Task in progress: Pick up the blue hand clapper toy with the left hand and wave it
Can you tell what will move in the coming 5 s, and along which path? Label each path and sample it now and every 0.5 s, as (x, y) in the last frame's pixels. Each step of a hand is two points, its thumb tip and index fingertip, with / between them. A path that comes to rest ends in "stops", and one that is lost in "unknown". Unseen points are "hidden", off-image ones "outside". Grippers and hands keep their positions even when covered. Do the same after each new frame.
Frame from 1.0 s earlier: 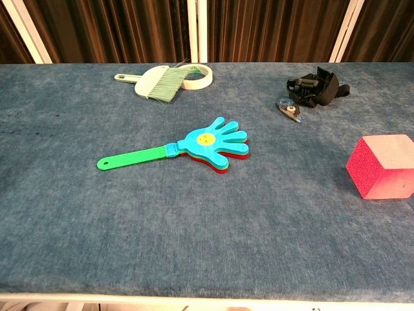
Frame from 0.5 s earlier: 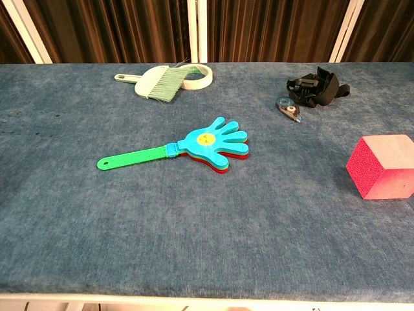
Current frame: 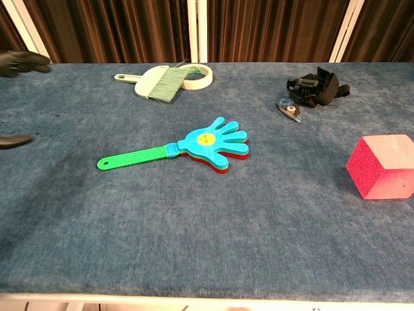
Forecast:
blue hand clapper toy: (188, 147) (188, 147) (188, 147) (187, 146) (187, 144) (188, 143) (187, 143) (186, 140) (185, 130) (178, 136) (177, 128)
left robot hand: (33, 138)/(50, 62) (130, 152)/(140, 96) (157, 158)/(159, 128) (167, 160)/(169, 134) (164, 149)/(168, 129) (166, 144)/(171, 126) (175, 149)/(178, 131) (175, 146)/(175, 132) (172, 133)/(173, 119) (165, 144)/(168, 127) (160, 147)/(171, 119)

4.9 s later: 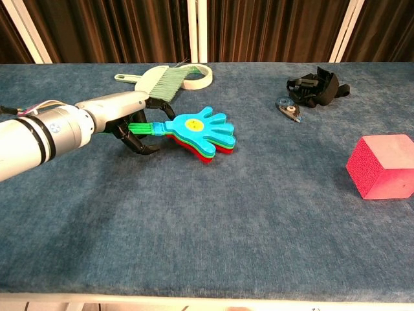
blue hand clapper toy: (177, 132) (176, 115) (161, 60) (83, 0) (89, 5) (133, 86) (103, 24) (112, 82) (106, 54) (87, 0) (126, 95)
left robot hand: (160, 149)/(175, 119) (160, 141)/(157, 121) (144, 105)/(150, 89) (107, 19)/(119, 14) (105, 43)/(113, 33) (120, 98)/(113, 86) (110, 58)/(113, 51) (106, 100)/(107, 92) (110, 75)/(112, 70) (112, 28)/(116, 26) (119, 104)/(116, 95)

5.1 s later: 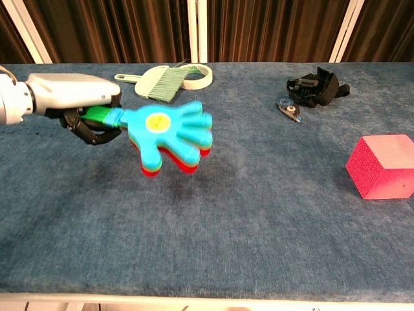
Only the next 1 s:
blue hand clapper toy: (140, 127) (153, 115) (160, 131)
left robot hand: (121, 131)/(117, 119) (134, 128)/(129, 115) (144, 133)/(153, 109)

